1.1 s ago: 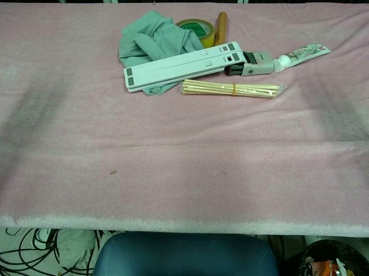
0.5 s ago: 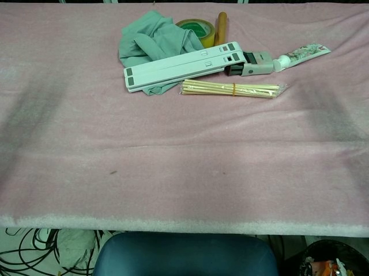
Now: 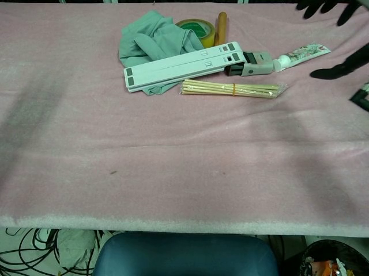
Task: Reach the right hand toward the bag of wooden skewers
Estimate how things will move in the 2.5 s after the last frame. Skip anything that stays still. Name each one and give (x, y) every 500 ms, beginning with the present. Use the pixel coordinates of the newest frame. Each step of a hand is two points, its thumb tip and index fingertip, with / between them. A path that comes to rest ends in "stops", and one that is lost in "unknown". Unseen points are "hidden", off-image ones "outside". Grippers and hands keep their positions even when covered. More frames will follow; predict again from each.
bag of wooden skewers: (233, 89) (233, 89) (234, 89) (237, 84) (242, 39) (342, 43)
right robot hand: (311, 75)/(298, 8) (247, 99)/(237, 66) (229, 102)/(223, 76) (227, 91)/(227, 76) (232, 48)/(232, 29) (326, 57)/(330, 28)

